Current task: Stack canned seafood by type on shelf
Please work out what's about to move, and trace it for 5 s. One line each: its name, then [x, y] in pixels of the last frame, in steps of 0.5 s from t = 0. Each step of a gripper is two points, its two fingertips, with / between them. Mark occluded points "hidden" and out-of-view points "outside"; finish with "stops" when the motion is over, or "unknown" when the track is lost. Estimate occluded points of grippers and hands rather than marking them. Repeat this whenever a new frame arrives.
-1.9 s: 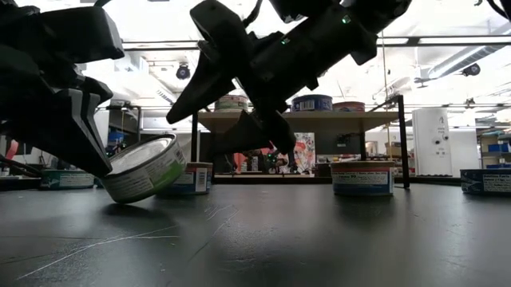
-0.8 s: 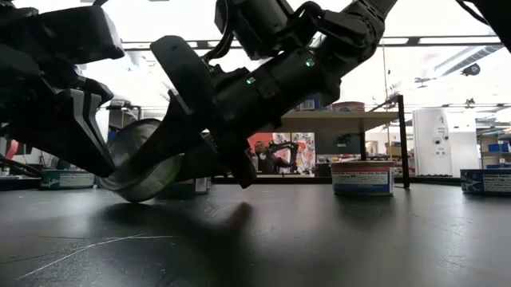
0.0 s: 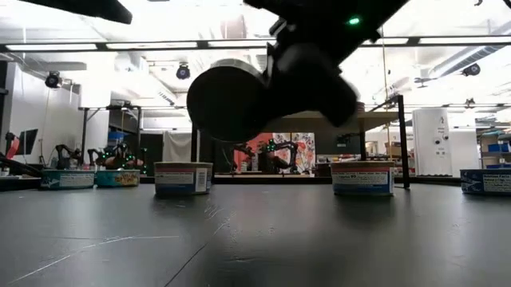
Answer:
green tuna can: [229, 100] [259, 42] [286, 12] [273, 17] [259, 18] [249, 2] [248, 6] [242, 16] hidden hidden hidden
left gripper: [131, 18]/[128, 22] outside outside outside [229, 11]/[225, 17] [244, 0]/[240, 8] [242, 0]/[240, 10] [234, 1]/[231, 15] [218, 0]/[216, 0] stops
right gripper: [242, 116]/[240, 105] [278, 61]/[275, 46] [299, 22]/[297, 8] [281, 22]/[285, 24] [265, 18]/[273, 31] [260, 0]/[265, 8] [264, 0]/[270, 13] [279, 0]/[284, 28] outside outside [259, 0]/[267, 0]

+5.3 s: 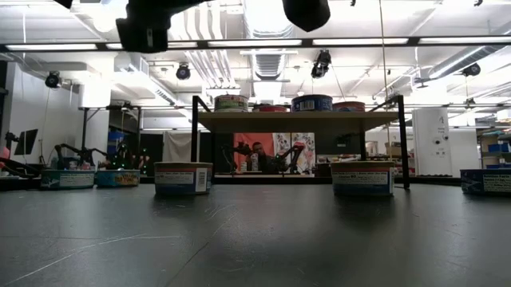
green tuna can: hidden hidden hidden [242, 10] [245, 33] [238, 60] [234, 79] [233, 81] stops
left gripper: [224, 0]/[220, 0] [209, 11]/[205, 13] [195, 23]/[191, 25] [183, 27]/[179, 30] [178, 34]/[174, 38] [167, 53]/[164, 57] [158, 64]/[155, 67] [159, 66]/[156, 69] [160, 67]/[157, 70] stops
right gripper: [248, 0]/[255, 0] [245, 0]/[252, 0] [243, 0]/[249, 0] [243, 7]/[249, 9] [242, 30]/[249, 31] [236, 61]/[244, 57] [234, 81]/[241, 75] [235, 84]/[240, 77] [232, 83]/[238, 77] [228, 84]/[235, 78] [223, 87]/[233, 81]

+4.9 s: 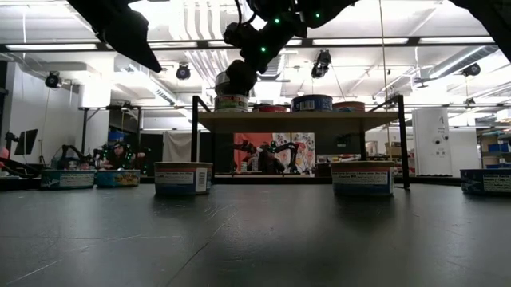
left gripper: [162, 69]/[158, 72] [163, 69]/[159, 71] [163, 69]/[159, 71] [180, 56]/[176, 60] [200, 55]/[197, 58] [211, 66]/[208, 69] [218, 73]/[215, 77] [211, 59]/[208, 62] [193, 47]/[189, 50] [151, 68]/[147, 70] [73, 107]/[68, 108]
right gripper: [224, 86]/[233, 81] [220, 88]/[232, 83] [224, 83]/[233, 81] [254, 73]/[261, 73] [272, 73]/[277, 74] [282, 61]/[286, 63] [307, 70]/[311, 72] [338, 59]/[342, 59] [380, 81]/[384, 81] [399, 102]/[403, 102] [399, 107]/[404, 108]

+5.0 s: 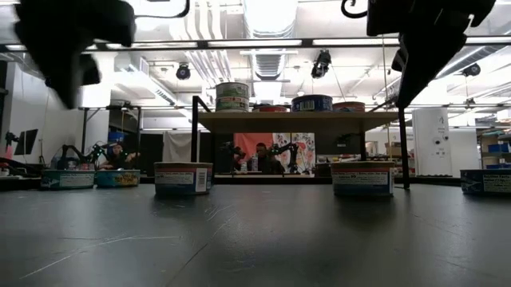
green tuna can: hidden hidden hidden hidden [2, 187] [4, 187] [12, 189] [15, 190] [15, 190] [15, 190] [23, 190]
left gripper: [73, 107]/[68, 108] [0, 132]/[0, 132] [0, 158]/[0, 158] [0, 167]/[0, 167] [1, 167]/[0, 167] [5, 167]/[3, 167] [33, 141]/[23, 142] [33, 76]/[26, 76] [0, 56]/[0, 57] [0, 114]/[0, 116] [7, 157]/[6, 161]
right gripper: [399, 107]/[404, 108] [391, 97]/[396, 99] [387, 95]/[393, 97] [386, 94]/[392, 96] [381, 87]/[387, 91] [372, 80]/[377, 83] [366, 75]/[371, 79] [332, 67]/[338, 71] [293, 59]/[298, 64] [290, 44]/[295, 51] [279, 38]/[285, 45]

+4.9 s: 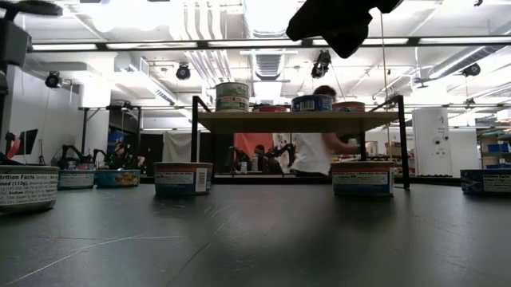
green tuna can: [15, 190] [52, 189] [89, 189] [111, 189] [111, 189] [111, 189] [113, 188] [117, 186] [120, 184] [128, 176] [139, 168]
left gripper: [0, 159]/[0, 163] [33, 148]/[31, 152] [66, 137]/[61, 141] [91, 89]/[86, 94] [87, 21]/[81, 27] [106, 27]/[83, 47] [107, 60]/[81, 89] [104, 97]/[77, 132] [101, 135]/[73, 175] [123, 138]/[98, 187] [131, 143]/[110, 191]
right gripper: [287, 33]/[293, 40] [248, 57]/[255, 65] [209, 81]/[216, 90] [170, 113]/[178, 121] [156, 113]/[164, 121] [154, 131]/[161, 137] [154, 145]/[160, 150] [153, 157]/[159, 162] [152, 169]/[159, 173] [156, 174]/[163, 178] [170, 176]/[176, 180]

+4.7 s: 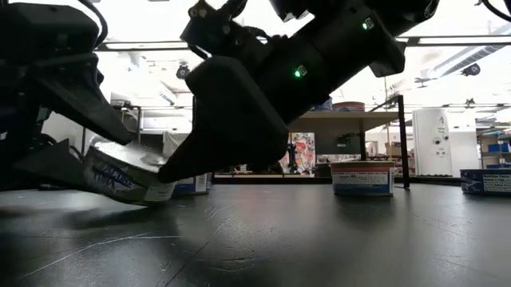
green tuna can: [131, 172] [144, 165] [155, 159] [156, 159] [149, 159] [141, 159] [141, 159] [145, 127] [153, 61] hidden hidden
left gripper: [132, 140]/[108, 191] [131, 146]/[112, 190] [131, 152]/[116, 189] [131, 153]/[119, 187] [131, 154]/[122, 179] [133, 155]/[125, 169] [137, 157]/[129, 165] [142, 122]/[134, 133] [153, 43]/[145, 62] [165, 16]/[158, 23] [172, 0]/[166, 0]
right gripper: [158, 176]/[164, 180] [178, 176]/[184, 179] [195, 165]/[201, 169] [196, 125]/[202, 132] [181, 130]/[193, 144] [172, 138]/[188, 154] [175, 141]/[189, 157] [206, 122]/[212, 133] [252, 79]/[257, 84] outside outside

